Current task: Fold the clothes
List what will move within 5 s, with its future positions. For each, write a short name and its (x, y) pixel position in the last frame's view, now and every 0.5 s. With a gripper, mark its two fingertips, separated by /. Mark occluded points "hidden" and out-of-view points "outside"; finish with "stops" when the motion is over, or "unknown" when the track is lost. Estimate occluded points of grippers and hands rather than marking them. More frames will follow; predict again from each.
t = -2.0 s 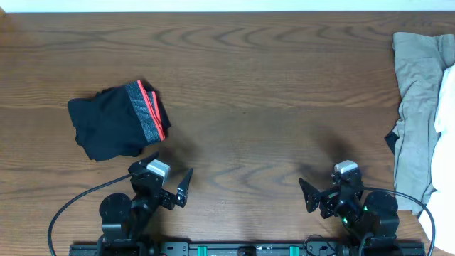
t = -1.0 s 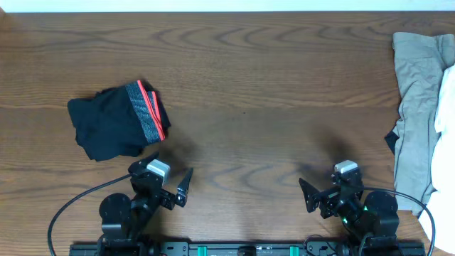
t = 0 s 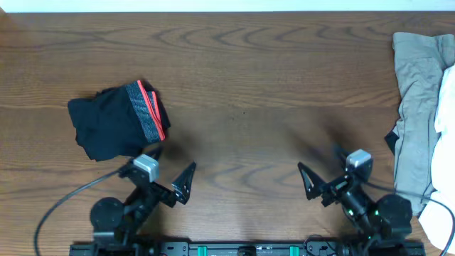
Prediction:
white T-shirt with green print: (446, 153) (446, 153) (446, 153) (446, 153) (446, 153) (446, 153) (439, 148) (404, 122) (335, 112) (291, 117) (289, 115)
robot's left gripper: (163, 147)/(195, 163) (157, 123)/(189, 124) (163, 113)/(192, 112) (148, 145)/(180, 137) (140, 147)/(174, 139) (136, 147)/(171, 139) (136, 147)/(171, 139) (136, 147)/(170, 139) (130, 147)/(166, 138) (123, 143)/(160, 134) (188, 109)/(217, 115)
robot's right gripper: (300, 163)/(330, 147) (298, 122)/(328, 121) (316, 92)/(350, 97) (409, 68)/(443, 89) (434, 81)/outside (446, 97)/outside (450, 97)/(450, 97) (400, 55)/(400, 55) (256, 83)/(258, 82) (220, 125)/(234, 113) (295, 83)/(320, 86)

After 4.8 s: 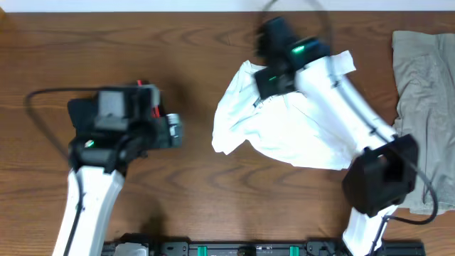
white T-shirt with green print: (289, 115) (289, 115) (289, 115) (257, 109) (245, 107) (242, 107) (251, 110) (268, 111) (270, 109) stops
robot's left gripper: (151, 126)/(183, 125) (217, 95)/(238, 101) (226, 105)/(228, 106) (175, 76)/(176, 76) (165, 87)/(178, 86) (165, 93)/(178, 92) (166, 95)/(176, 94) (166, 98)/(176, 97) (174, 113)/(190, 112) (184, 121)/(202, 121) (182, 126)/(200, 126)
robot's right gripper: (264, 90)/(286, 85) (308, 88)/(334, 94) (306, 98)/(331, 104) (313, 109)/(337, 115) (293, 137)/(313, 138) (296, 144)/(300, 144) (322, 104)/(322, 104) (372, 69)/(372, 69) (355, 94)/(375, 103) (315, 147)/(336, 156) (318, 152)/(318, 152)

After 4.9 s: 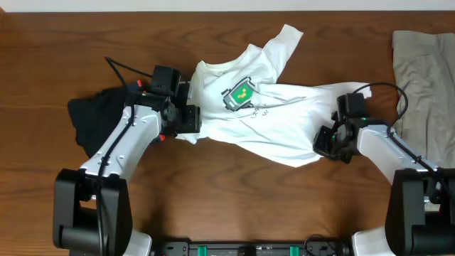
white T-shirt with green print: (269, 108) (270, 105) (270, 102) (270, 101) (268, 106) (265, 111) (241, 114) (241, 126) (252, 132) (245, 137) (245, 137)
robot's left gripper: (183, 124)/(201, 124) (180, 128)/(199, 129) (192, 132)/(212, 134) (212, 133)/(228, 140) (208, 129)/(209, 129) (173, 112)/(174, 113) (139, 82)/(140, 83) (145, 91)/(147, 91) (175, 32)/(191, 35) (147, 72)/(181, 80) (130, 84)/(167, 87)
robot's right gripper: (317, 150)/(318, 151) (339, 103)/(339, 103) (344, 97)/(344, 97) (344, 97)/(344, 97) (352, 103)/(353, 103) (365, 101)/(365, 101) (398, 71)/(398, 71) (393, 95)/(393, 96) (365, 49)/(379, 54) (351, 89)/(375, 98) (311, 105)/(333, 111)

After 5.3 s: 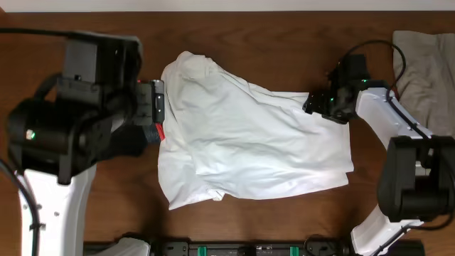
white T-shirt with green print: (245, 137) (249, 133) (266, 121) (267, 122) (267, 122) (267, 122) (266, 122) (266, 121) stops
robot's left gripper: (117, 90)/(158, 93) (116, 95)/(157, 98) (116, 95)/(158, 98) (114, 104)/(158, 107) (113, 117)/(155, 117) stops
robot's right gripper: (304, 107)/(324, 115) (321, 91)/(321, 91) (354, 43)/(365, 52) (334, 96)/(349, 107) (347, 111)/(368, 122) (362, 113)/(379, 125) (365, 115)/(379, 126) (364, 90)/(364, 90) (359, 103)/(370, 116) (371, 130)/(384, 144) (372, 146)/(372, 146)

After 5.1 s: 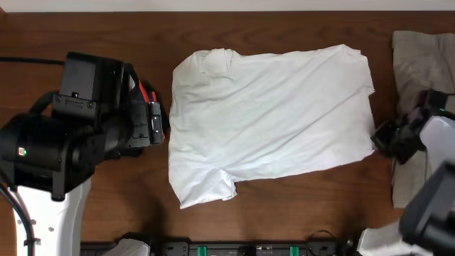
white T-shirt with green print: (265, 118) (280, 121) (285, 126) (285, 126) (285, 126) (282, 127) (277, 128) (279, 123) stops
robot's left gripper: (115, 120)/(157, 118) (117, 124)/(158, 119) (153, 171)/(185, 163) (186, 204)/(213, 197) (208, 217)/(227, 214) (204, 216)/(205, 215) (185, 195)/(185, 194) (200, 147)/(201, 147) (192, 120)/(197, 120) (174, 143)/(195, 142) (173, 156)/(194, 155)
robot's right gripper: (375, 148)/(375, 148) (419, 143)/(420, 144) (416, 142)/(417, 143) (412, 141)/(412, 141) (411, 141)/(412, 141) (411, 141)/(411, 141) (401, 139)/(401, 139) (398, 121)/(398, 121) (386, 110)/(386, 110) (374, 115)/(385, 129) (374, 136)/(387, 150)

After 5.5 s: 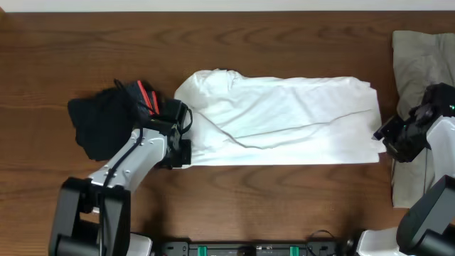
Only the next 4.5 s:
robot's left gripper: (177, 161)/(178, 161) (172, 155)/(173, 155) (171, 156)/(172, 156) (161, 155)/(164, 155) (151, 152)/(168, 151) (164, 132)/(184, 130) (200, 148)/(218, 150) (215, 151)/(216, 151) (221, 122)/(222, 123) (203, 152)/(216, 153)
robot's right gripper: (374, 138)/(387, 151) (368, 149)/(379, 159) (372, 157)/(372, 157) (389, 156)/(389, 156) (391, 150)/(396, 156) (371, 123)/(379, 131) (368, 126)/(377, 135) stops

